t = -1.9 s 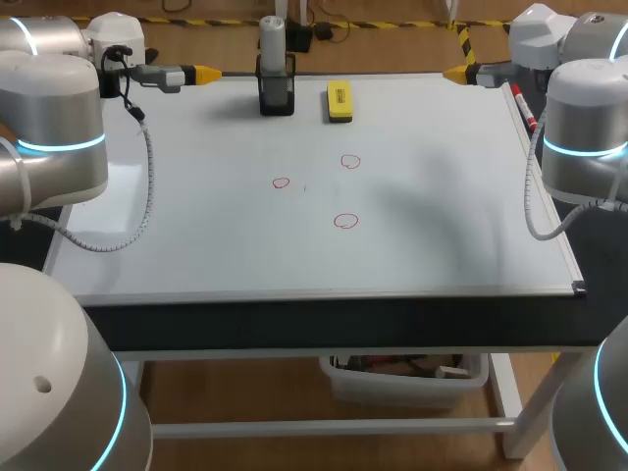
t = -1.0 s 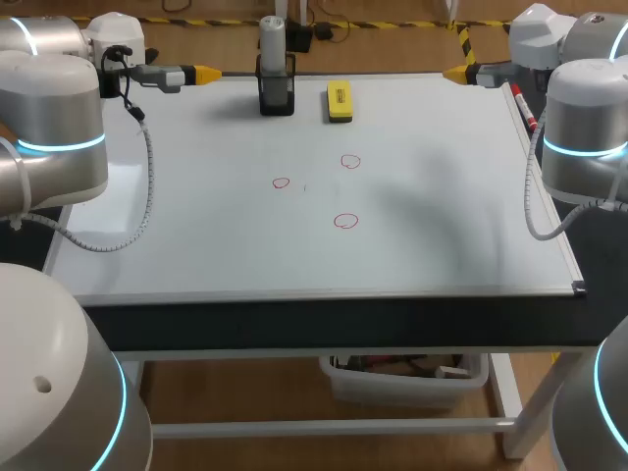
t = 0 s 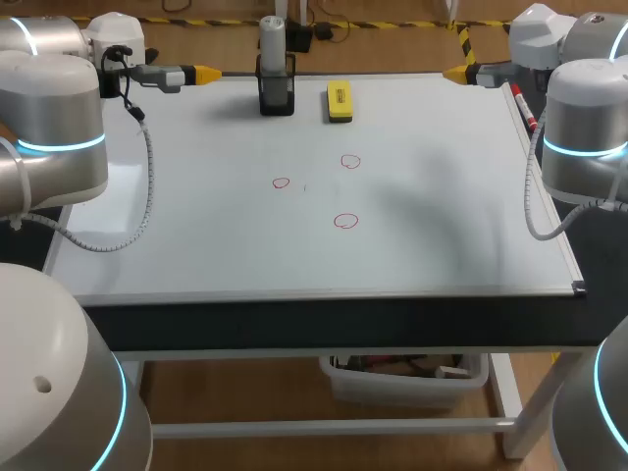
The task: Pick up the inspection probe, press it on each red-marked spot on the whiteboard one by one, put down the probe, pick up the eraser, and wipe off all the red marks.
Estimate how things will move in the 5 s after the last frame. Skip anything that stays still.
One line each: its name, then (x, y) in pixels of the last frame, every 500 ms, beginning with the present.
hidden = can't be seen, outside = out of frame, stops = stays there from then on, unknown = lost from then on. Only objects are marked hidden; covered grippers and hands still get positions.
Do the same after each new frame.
robot's left gripper: (185, 62) (186, 63) (195, 60) (202, 55) (215, 51) (230, 46) (245, 41) (266, 39) (283, 37) stops

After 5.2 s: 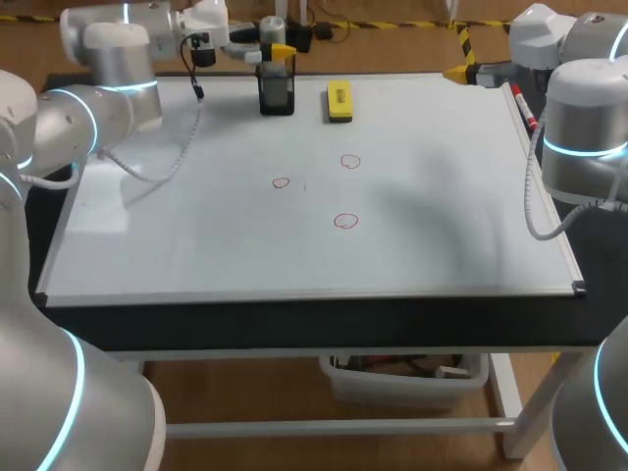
white inspection probe: (275, 61) (275, 58) (275, 56) (275, 47) (275, 34) (274, 23) (266, 15) (241, 16) (213, 31) (191, 46) (178, 60)
robot's left gripper: (286, 37) (284, 37) (285, 33) (285, 21) (285, 6) outside outside outside outside (197, 12) (185, 31)

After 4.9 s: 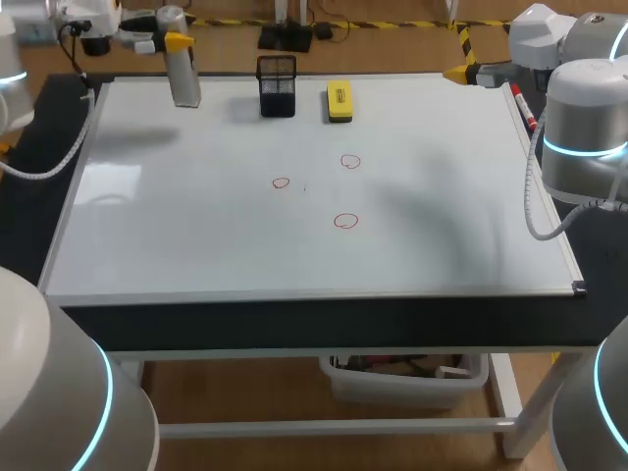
white inspection probe: (180, 57) (174, 72) stops
robot's left gripper: (187, 28) (180, 43) stops
robot's right gripper: (476, 52) (476, 52) (476, 52) (476, 52) (476, 52) (471, 59) (462, 51) (443, 52) (435, 52) (419, 55) (404, 52)

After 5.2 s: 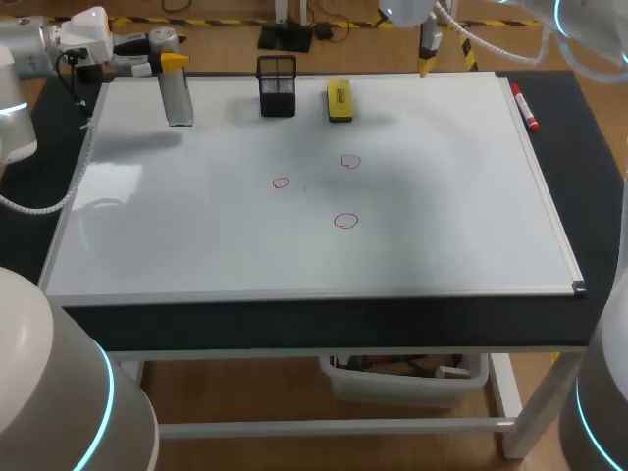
robot's right gripper: (399, 51) (393, 48) (390, 50) (378, 57) (357, 71) (351, 82) (347, 89) (348, 97) stops

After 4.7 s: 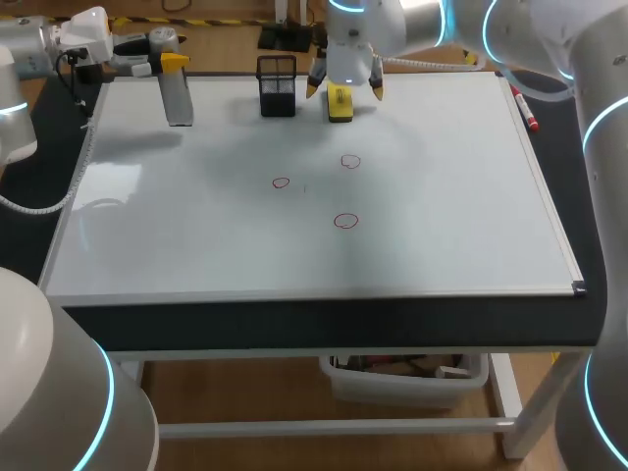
yellow whiteboard eraser: (339, 101) (343, 101) (347, 101) (357, 89) (373, 82) (394, 86) (415, 90) (432, 94) (446, 99) (453, 102) (452, 103)
robot's right gripper: (346, 97) (347, 98) (349, 97) (358, 84) (375, 79) (396, 82) (419, 86) (440, 91) (454, 97) stops

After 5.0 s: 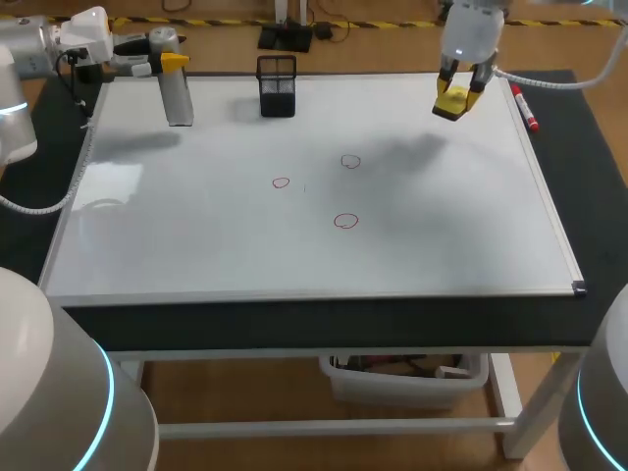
white inspection probe: (173, 77) (173, 77) (178, 80) (201, 91) (225, 104) (245, 116) (256, 124) (266, 132) (272, 138) stops
robot's left gripper: (179, 47) (179, 47) (185, 51) (208, 62) (235, 75) (258, 88) (274, 101) (279, 109) (283, 111) stops

